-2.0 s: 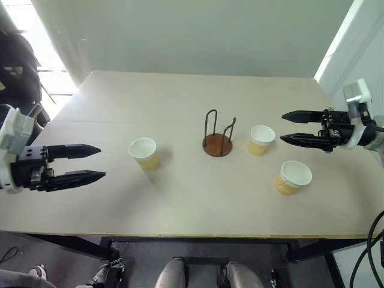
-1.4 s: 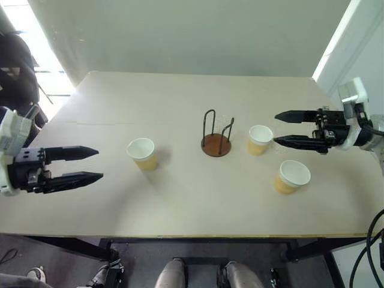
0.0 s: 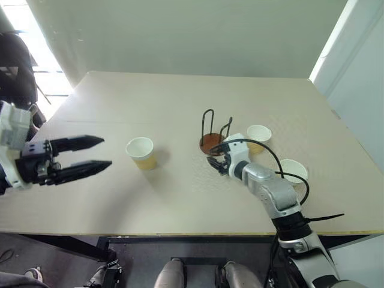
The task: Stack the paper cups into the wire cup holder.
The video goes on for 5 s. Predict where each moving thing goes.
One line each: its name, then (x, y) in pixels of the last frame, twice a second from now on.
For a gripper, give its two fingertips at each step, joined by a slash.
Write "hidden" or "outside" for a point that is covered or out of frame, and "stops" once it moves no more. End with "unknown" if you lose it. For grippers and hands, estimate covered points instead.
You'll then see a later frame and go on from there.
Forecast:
wire cup holder with wooden base: (215, 135) (215, 135) (216, 136) (221, 141) (218, 152) (213, 167) (207, 181) (207, 183) (208, 185) stops
yellow paper cup: (289, 176) (289, 176) (289, 176) (289, 177) (290, 177) (291, 177) (292, 177) (292, 177) (293, 179) (294, 180) (295, 181)
left gripper: (105, 140)/(112, 162) (105, 126)/(117, 145) (105, 120)/(119, 138) (105, 121)/(119, 140) (109, 121)/(121, 139) (114, 119)/(125, 138) (120, 118)/(129, 136) (120, 118)/(129, 136) (125, 120)/(133, 141) (137, 127)/(141, 151) (152, 125)/(151, 153)
right gripper: (209, 151)/(207, 158) (209, 140)/(207, 148) (213, 134)/(211, 140) (223, 140)/(221, 143) (223, 151)/(221, 154) (218, 165)/(216, 168) (213, 179)/(211, 182) (220, 171)/(212, 183) (239, 165)/(230, 183) (267, 158)/(261, 178) (282, 159)/(279, 181)

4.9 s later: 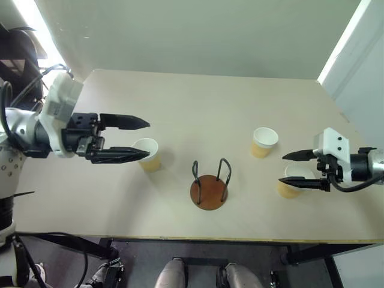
yellow paper cup: (295, 181) (295, 181) (296, 181) (286, 169) (263, 137) (217, 139) (213, 152) (212, 162) (212, 172) (211, 181) (211, 181)
left gripper: (151, 125)/(150, 153) (155, 128)/(155, 155) (160, 130)/(159, 158) (157, 136)/(157, 163) (145, 144)/(145, 169) (137, 148)/(138, 172) (136, 149)/(137, 173) (135, 149)/(137, 173) (135, 148)/(137, 172) stops
right gripper: (282, 158)/(278, 179) (284, 164)/(279, 185) (286, 171)/(280, 191) (283, 165)/(273, 180) (269, 139)/(253, 153) (228, 140)/(211, 155) (220, 154)/(207, 168) (216, 161)/(208, 176) (210, 166)/(209, 182) (204, 170)/(209, 189) (245, 97)/(240, 113)

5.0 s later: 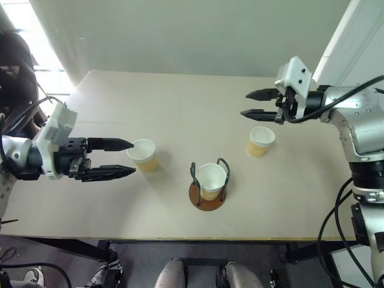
yellow paper cup: (260, 142) (257, 142) (259, 142) (253, 116) (225, 129) (203, 148) (212, 154) (213, 162) (209, 170) (207, 174) (207, 174)
left gripper: (134, 146)/(136, 169) (131, 148)/(134, 173) (124, 152)/(129, 176) (121, 148)/(126, 173) (125, 148)/(128, 172) (128, 148)/(130, 172) (125, 149)/(129, 173) (125, 149)/(129, 172) (125, 148)/(129, 171) (125, 143)/(130, 166) (126, 132)/(132, 154)
right gripper: (245, 97)/(240, 113) (259, 132)/(255, 144) (254, 144)/(249, 157) (259, 119)/(243, 133) (237, 132)/(215, 149) (215, 151)/(194, 168) (221, 157)/(205, 173) (218, 165)/(208, 181) (206, 167)/(208, 187) (216, 136)/(219, 158) (257, 63)/(250, 86)

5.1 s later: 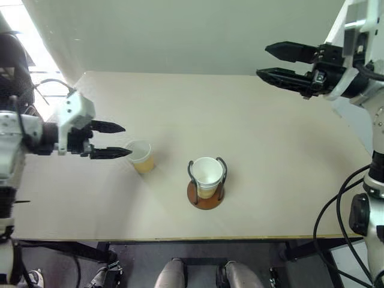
wire cup holder with wooden base: (206, 185) (208, 187) (208, 187) (209, 187) (211, 187) (212, 187) (218, 187) (219, 187) (220, 187) (223, 187) (225, 188)
yellow paper cup: (208, 180) (209, 181) (209, 181) (210, 181) (212, 181) (214, 181) (219, 182) (221, 181) (222, 182) (224, 183) (227, 184)
yellow paper cup: (207, 174) (209, 175) (209, 175) (210, 175) (212, 175) (214, 175) (220, 176) (222, 176) (222, 177) (226, 178) (228, 179)
yellow paper cup: (140, 156) (142, 156) (142, 156) (141, 151) (158, 120) (201, 111) (217, 124) (224, 140) (223, 151) (226, 164) (229, 173)
left gripper: (126, 130)/(133, 152) (141, 149)/(143, 170) (147, 155)/(149, 172) (144, 152)/(149, 161) (156, 121)/(165, 133) (195, 109)/(206, 126) (209, 119)/(218, 140) (217, 133)/(224, 155) (218, 143)/(222, 162) (224, 158)/(220, 167) (222, 158)/(218, 163)
right gripper: (265, 49)/(256, 72) (265, 48)/(254, 72) (262, 51)/(252, 75) (259, 59)/(249, 82) (270, 52)/(258, 76) (292, 50)/(275, 76) (299, 51)/(278, 77) (299, 49)/(277, 76) (298, 50)/(276, 77) (297, 62)/(276, 90) (289, 130)/(280, 163)

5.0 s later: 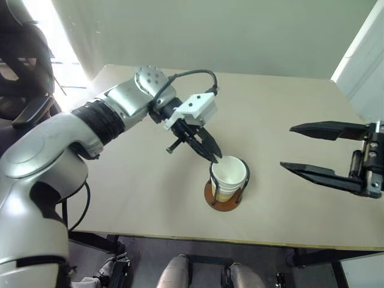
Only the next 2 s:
yellow paper cup: (228, 179) (230, 179) (230, 179) (225, 179) (220, 179)
yellow paper cup: (229, 173) (230, 173) (230, 173) (226, 174) (221, 174)
left gripper: (222, 158)/(218, 163) (218, 154)/(215, 158) (227, 135)/(223, 141) (186, 125)/(185, 131) (145, 115)/(146, 121)
right gripper: (289, 130)/(280, 163) (319, 147)/(316, 181) (323, 142)/(320, 176) (302, 125)/(298, 154) (281, 107)/(277, 132)

